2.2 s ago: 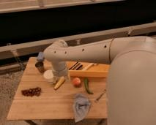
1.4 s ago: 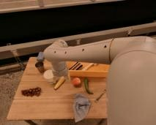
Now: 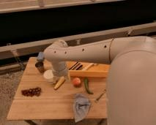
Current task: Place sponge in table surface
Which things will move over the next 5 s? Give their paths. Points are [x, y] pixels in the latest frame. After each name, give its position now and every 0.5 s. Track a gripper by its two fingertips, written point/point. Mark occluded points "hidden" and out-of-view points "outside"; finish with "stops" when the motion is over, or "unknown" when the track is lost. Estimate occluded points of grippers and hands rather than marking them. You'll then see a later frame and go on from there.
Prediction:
robot's right gripper: [55, 82]/[70, 80] [55, 82]/[70, 80] [54, 81]/[70, 80] [49, 75]/[63, 73] [39, 65]/[53, 63] [35, 54]/[48, 52] [32, 53]/[44, 52] [32, 55]/[44, 53] [33, 56]/[45, 54] stops

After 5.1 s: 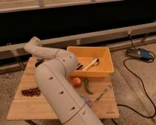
blue sponge: [41, 57] hidden hidden hidden [41, 56] [41, 55] hidden hidden [31, 44] [28, 51] [30, 56]
robot's right gripper: [33, 56]/[45, 55] [33, 59]/[44, 57] [34, 61]/[45, 59] [34, 61]/[45, 59] [37, 60]/[43, 59] [40, 58]/[41, 58] [39, 53]/[40, 53] [36, 47]/[37, 46] [31, 44]/[32, 44] [25, 55]/[33, 54] [21, 59]/[40, 57]

